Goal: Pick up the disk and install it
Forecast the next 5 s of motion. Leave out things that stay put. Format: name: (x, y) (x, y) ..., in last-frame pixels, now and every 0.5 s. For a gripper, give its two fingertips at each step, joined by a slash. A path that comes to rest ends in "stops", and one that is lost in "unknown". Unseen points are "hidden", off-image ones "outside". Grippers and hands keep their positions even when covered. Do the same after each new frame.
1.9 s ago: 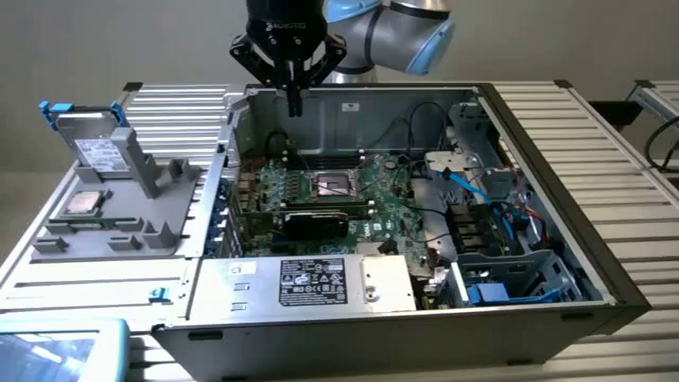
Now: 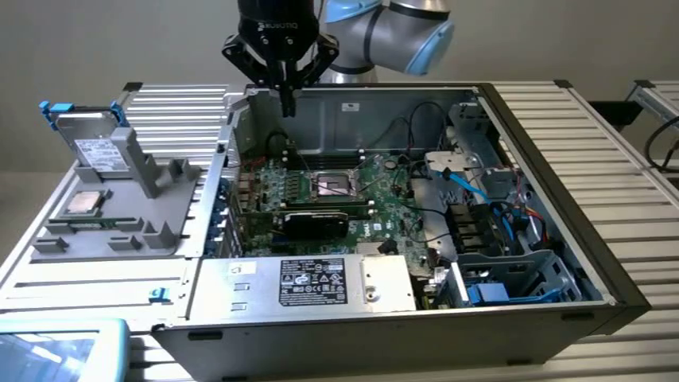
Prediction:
gripper: (290, 114)/(289, 114) (273, 115)/(272, 115) (254, 115)/(254, 115) (234, 114)/(234, 114) (216, 114)/(215, 114) (199, 114)/(199, 114) (189, 114)/(188, 114) (180, 113)/(179, 113) (172, 112)/(171, 112) stops

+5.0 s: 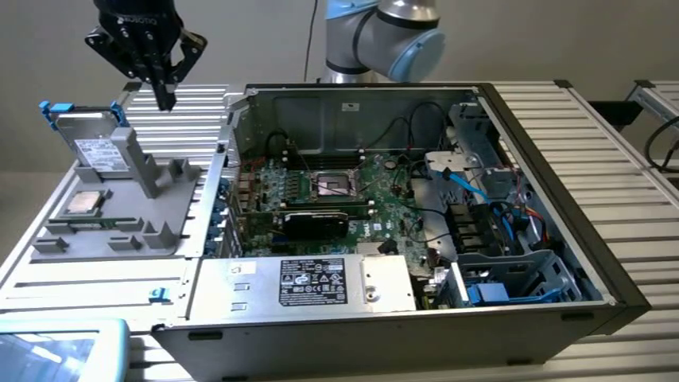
gripper: (171, 110)/(171, 110) (169, 108)/(168, 108) (161, 106)/(161, 106) (154, 106)/(153, 106) (146, 106)/(145, 106) (140, 104)/(140, 104) (133, 103)/(133, 103) (121, 101)/(121, 101) (107, 99)/(107, 99) (93, 99)/(92, 99) (77, 99)/(76, 99)

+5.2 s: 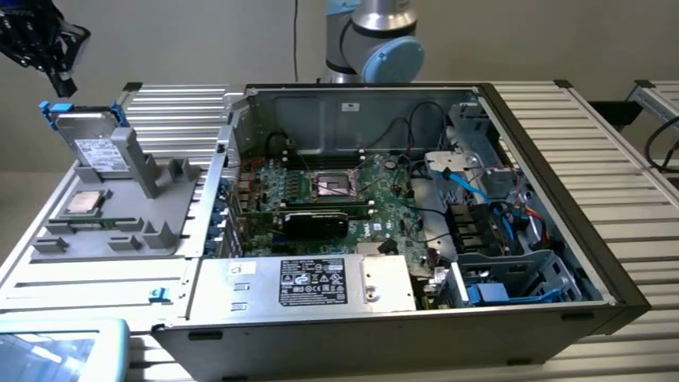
gripper: (71, 99)/(70, 99) (57, 99)/(57, 99) (56, 95)/(55, 95) stops

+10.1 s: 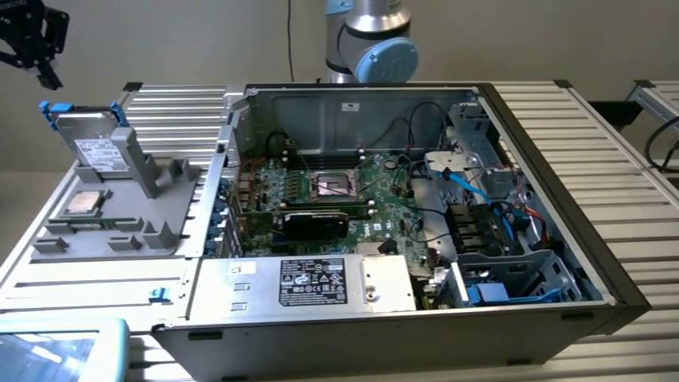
gripper: (57, 93)/(56, 93) (57, 93)/(57, 93) (57, 93)/(57, 93) (57, 93)/(57, 93) (57, 93)/(57, 93) (59, 93)/(59, 93) (60, 93)/(60, 93) (60, 93)/(60, 93) (61, 92)/(59, 94) (64, 89)/(55, 97) (68, 85)/(50, 101)

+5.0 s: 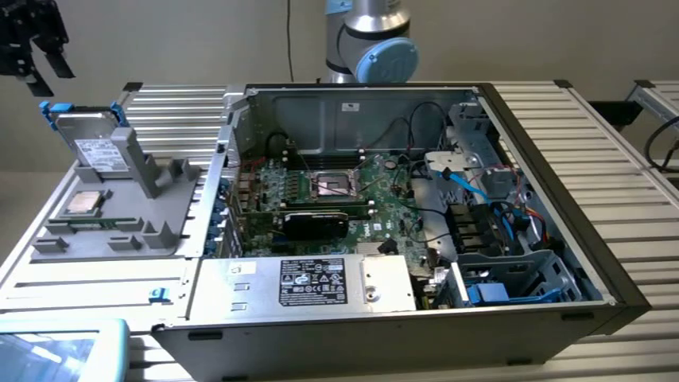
gripper: (68, 85)/(50, 101) (70, 87)/(48, 106) (69, 92)/(49, 111) (68, 94)/(48, 114) (69, 98)/(49, 118) (69, 99)/(49, 118) (69, 101)/(49, 120) (71, 105)/(50, 124) (74, 110)/(54, 129) (76, 113)/(57, 133) (79, 116)/(60, 136)

